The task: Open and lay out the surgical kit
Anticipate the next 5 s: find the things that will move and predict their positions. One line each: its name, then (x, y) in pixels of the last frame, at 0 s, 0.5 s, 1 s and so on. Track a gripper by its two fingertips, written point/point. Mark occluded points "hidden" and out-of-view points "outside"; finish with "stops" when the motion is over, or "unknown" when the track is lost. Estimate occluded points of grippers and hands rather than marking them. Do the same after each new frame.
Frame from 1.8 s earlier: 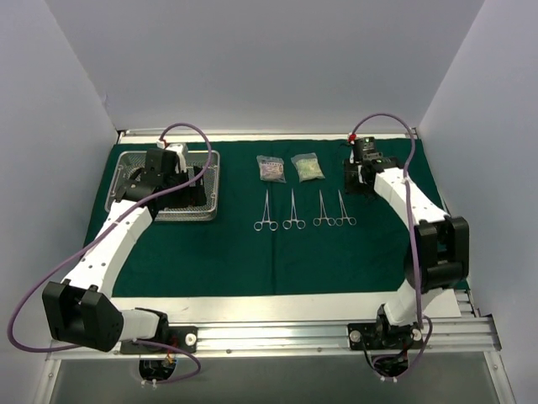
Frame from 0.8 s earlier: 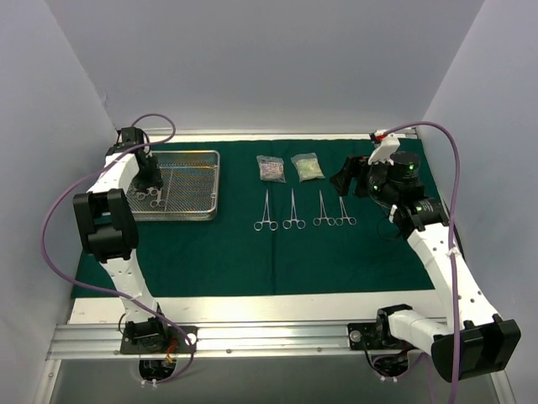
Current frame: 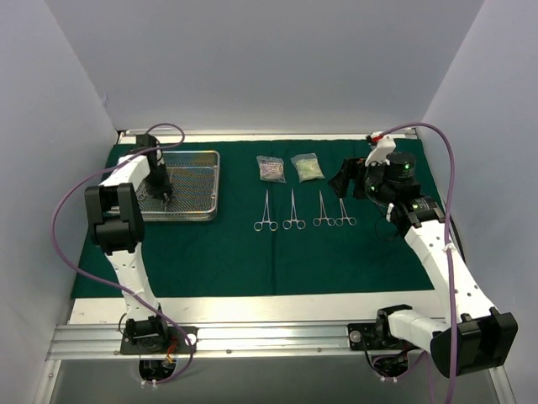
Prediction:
steel surgical scissors: (163, 192) (169, 188) (169, 188) (168, 189) (168, 190) (168, 185) (174, 173) (200, 176) (218, 181) (224, 180) (240, 160)
left gripper: (162, 199)/(170, 196) (168, 189)/(178, 185) (166, 187)/(175, 184) (164, 187)/(170, 184) (164, 187)/(167, 185) (164, 181)/(168, 180) (170, 169)/(174, 167) (196, 170)/(199, 168) (213, 173)/(217, 171) (218, 172)/(221, 169) (217, 163)/(226, 154)
right gripper: (329, 183)/(340, 198) (328, 183)/(340, 198) (327, 184)/(339, 199) (327, 185)/(338, 200) (326, 186)/(338, 201) (317, 189)/(329, 202) (284, 189)/(297, 200) (240, 189)/(252, 198) (221, 191)/(229, 197) (225, 188)/(226, 191) (240, 172)/(242, 175)

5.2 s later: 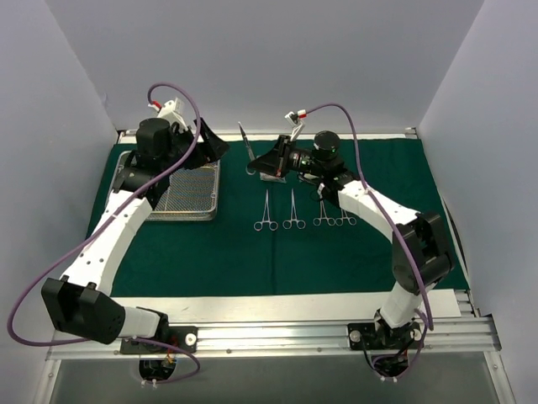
steel surgical scissors: (248, 151) (244, 156) (245, 157) (249, 163) (252, 166) (254, 167) (257, 168) (267, 169) (327, 163) (355, 166) (355, 163)
left gripper: (217, 158)/(229, 147) (244, 150)/(250, 145) (245, 149)/(247, 146) (247, 155)/(250, 153) (250, 159)/(253, 156) (252, 159)/(255, 157) (253, 162)/(258, 157) (251, 167)/(259, 158) (220, 175)/(231, 164) (190, 195)/(207, 192) (186, 201)/(203, 199)
right gripper: (248, 165)/(250, 167) (245, 171)/(246, 173) (245, 173)/(246, 175) (260, 169)/(270, 178) (259, 172)/(272, 183) (254, 174)/(267, 185) (255, 175)/(263, 183) (264, 175)/(268, 179) (325, 169)/(329, 173) (355, 171)/(358, 172) (354, 168)/(358, 169)

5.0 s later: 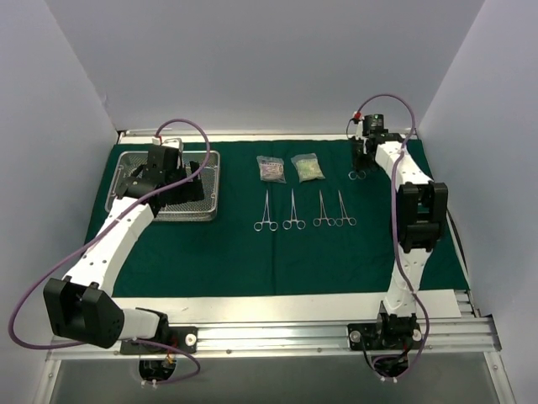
steel surgical scissors: (356, 162) (347, 167) (345, 170) stops
steel surgical scissors: hidden hidden hidden hidden hidden (152, 182) (152, 182) (159, 180) (167, 178) stops
steel surgical scissors: hidden hidden hidden hidden hidden (145, 186) (145, 186) (152, 186) (160, 186) stops
left gripper: (186, 201)/(203, 199) (185, 201)/(203, 199) (185, 203)/(203, 200) (183, 201)/(201, 198) (175, 191)/(192, 188) (155, 180)/(171, 178) (147, 179)/(159, 176) (152, 180)/(164, 177) (158, 181)/(170, 177) (156, 177)/(168, 173) (150, 173)/(163, 168)
right gripper: (355, 167)/(358, 168) (347, 172)/(351, 173) (345, 173)/(349, 174) (343, 166)/(352, 168) (347, 140)/(363, 142) (337, 157)/(346, 171) (332, 167)/(342, 181) stops

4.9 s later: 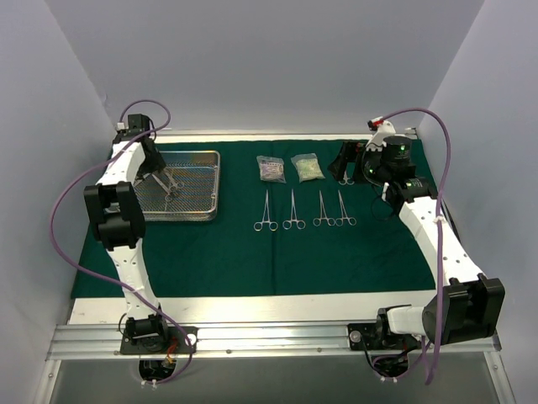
left gripper: (151, 173)/(164, 168) (148, 173)/(160, 168) (164, 173)/(176, 168) (167, 177)/(177, 172) (167, 179)/(176, 174) (165, 181)/(175, 178) (163, 185)/(175, 180) (164, 185)/(171, 182) (165, 185)/(169, 183) (165, 183)/(169, 182) (165, 178)/(168, 177)
right gripper: (329, 167)/(339, 181) (328, 170)/(338, 183) (327, 172)/(337, 183) (327, 171)/(337, 183) (327, 172)/(337, 184) (325, 174)/(336, 186) (321, 177)/(331, 190) (319, 178)/(329, 191) (319, 179)/(329, 192) (316, 181)/(326, 193) (307, 182)/(320, 194)

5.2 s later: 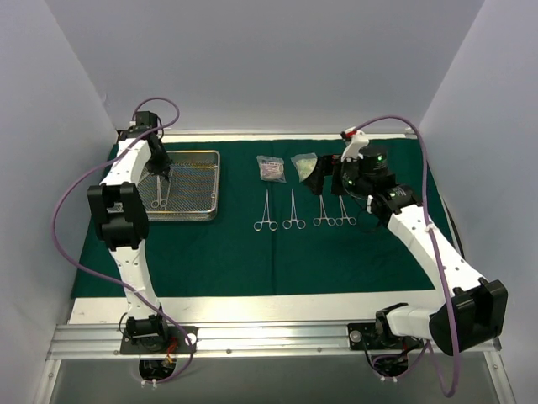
steel surgical scissors: (164, 172) (181, 172) (202, 175) (214, 180) (221, 180) (238, 167) (253, 156) (253, 159) (252, 161) (252, 164) (252, 167)
left gripper: (165, 176)/(168, 174) (183, 176)/(186, 174) (204, 177)/(207, 175) (215, 180)/(219, 178) (217, 177)/(226, 173) (220, 170)/(232, 163) (230, 154)/(240, 146) (243, 145)/(249, 139) (250, 143)/(254, 140) (250, 146)/(252, 144) (249, 150)/(252, 147)
right gripper: (303, 183)/(317, 194) (262, 185)/(277, 196) (226, 191)/(241, 199) (216, 189)/(225, 195) (222, 189)/(227, 193) (238, 178)/(239, 181) (252, 171)/(254, 174) (253, 176)/(255, 178) (253, 177)/(255, 180) (253, 179)/(260, 185) (255, 173)/(269, 185)

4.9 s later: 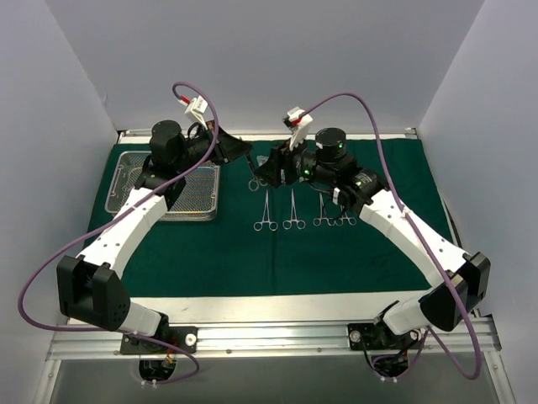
steel surgical scissors: (252, 167) (253, 171) (254, 175) (260, 178) (321, 167) (358, 163) (364, 164) (360, 167) stops
left gripper: (249, 149)/(251, 146) (250, 153)/(253, 150) (252, 157)/(255, 154) (246, 161)/(254, 154) (215, 180)/(228, 171) (198, 196)/(213, 191) (192, 201)/(210, 198) stops
right gripper: (255, 173)/(270, 185) (253, 176)/(265, 186) (252, 179)/(259, 187) (259, 183)/(263, 188) (321, 173)/(325, 175) (358, 169)/(361, 170) (364, 170)/(368, 171) (360, 172)/(364, 173) stops

